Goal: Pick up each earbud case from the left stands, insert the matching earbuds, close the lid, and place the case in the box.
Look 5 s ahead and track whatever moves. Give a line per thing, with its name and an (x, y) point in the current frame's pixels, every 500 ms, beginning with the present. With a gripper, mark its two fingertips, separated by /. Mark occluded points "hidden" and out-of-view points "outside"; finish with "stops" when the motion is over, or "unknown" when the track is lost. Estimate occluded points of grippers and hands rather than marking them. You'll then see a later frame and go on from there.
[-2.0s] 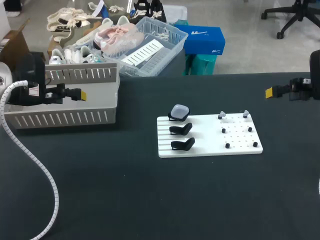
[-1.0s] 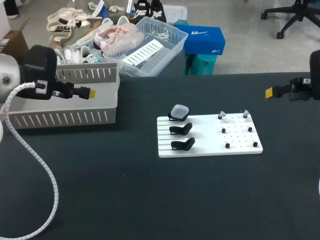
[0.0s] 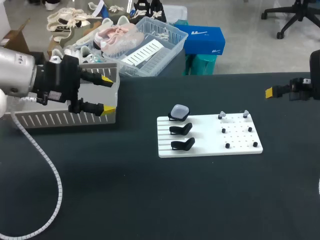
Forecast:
robot's left gripper: (111, 86)/(113, 110) (130, 91)/(132, 112) (147, 91)/(149, 112) (161, 94)/(164, 114) (167, 100)/(170, 118) (169, 103)/(172, 121) (169, 103)/(172, 120) (168, 102)/(171, 119) (171, 103)/(174, 121) (172, 105)/(177, 123) (173, 106)/(177, 122)

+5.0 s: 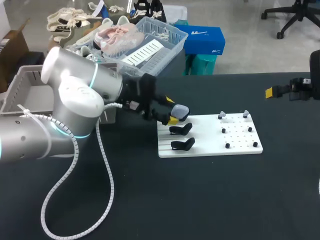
lavender earbud case: (180, 112) (180, 112) (180, 112) (180, 112) (180, 112) (180, 111) (180, 109) (180, 107) (181, 100) (187, 97) (193, 98)
robot's left gripper: (173, 106)/(177, 122) (174, 108)/(177, 120) (174, 108)/(177, 119) (175, 110)/(177, 118) (174, 111)/(176, 118) (175, 112)/(176, 117) (174, 109)/(176, 114) (174, 106)/(176, 111) (175, 101)/(177, 106) (181, 97)/(183, 103) (189, 97)/(191, 103)
robot's right gripper: (268, 95)/(290, 97) (268, 95)/(290, 97) (268, 95)/(290, 97) (268, 95)/(290, 97) (268, 95)/(290, 97) (268, 95)/(290, 97) (268, 95)/(290, 97) (268, 95)/(290, 97) (260, 99)/(282, 100) (226, 107)/(247, 102) (207, 105)/(227, 98)

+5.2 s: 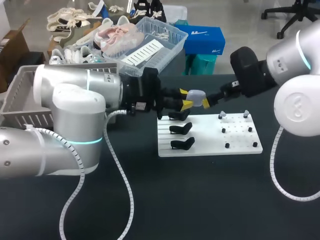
lavender earbud case: (195, 98) (198, 100) (197, 102) (198, 99) (202, 97) (207, 95) (203, 97) stops
robot's left gripper: (190, 97)/(192, 103) (192, 99)/(194, 105) (192, 102)/(193, 108) (192, 102)/(193, 108) (201, 98)/(203, 106) (202, 96)/(204, 103) (199, 99)/(201, 105) stops
robot's right gripper: (205, 105)/(224, 98) (205, 104)/(223, 98) (205, 102)/(224, 96) (213, 99)/(232, 92) (227, 108)/(248, 103) (235, 112)/(257, 108) (237, 113)/(260, 110) (235, 118)/(258, 113) (236, 125)/(260, 117) (243, 119)/(267, 108) (236, 115)/(261, 103)

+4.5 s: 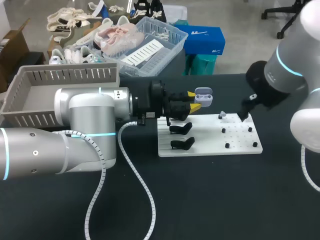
robot's right gripper: (243, 119)/(267, 108) (236, 115)/(261, 103) (240, 119)/(265, 106) (245, 117)/(259, 110) (246, 117)/(258, 111) (245, 117)/(256, 111) (244, 117)/(254, 112) (244, 118)/(254, 113) (245, 117)/(253, 113) stops

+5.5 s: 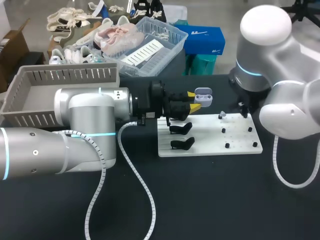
lavender earbud: hidden hidden hidden hidden hidden (249, 109) (239, 99) (225, 94) (212, 93) (208, 94) (207, 97)
robot's right gripper: (246, 114)/(250, 112) (245, 109)/(249, 107) (241, 110)/(246, 107) (242, 110)/(246, 108) (249, 113)/(253, 111) (250, 111)/(255, 111) (234, 98)/(240, 99) (224, 93)/(229, 94) (216, 92)/(221, 93) (209, 94)/(214, 95) (208, 95)/(213, 96)

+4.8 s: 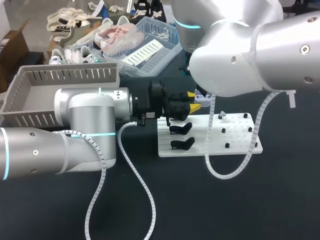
robot's right gripper: (208, 95)/(214, 96) (208, 97)/(213, 98) (207, 96)/(212, 97) (208, 95)/(213, 96) (207, 97)/(212, 98) (205, 98)/(212, 99) (200, 96)/(217, 100) (202, 99)/(217, 102) (203, 101)/(218, 104) (207, 101)/(222, 104) (213, 102)/(228, 104)

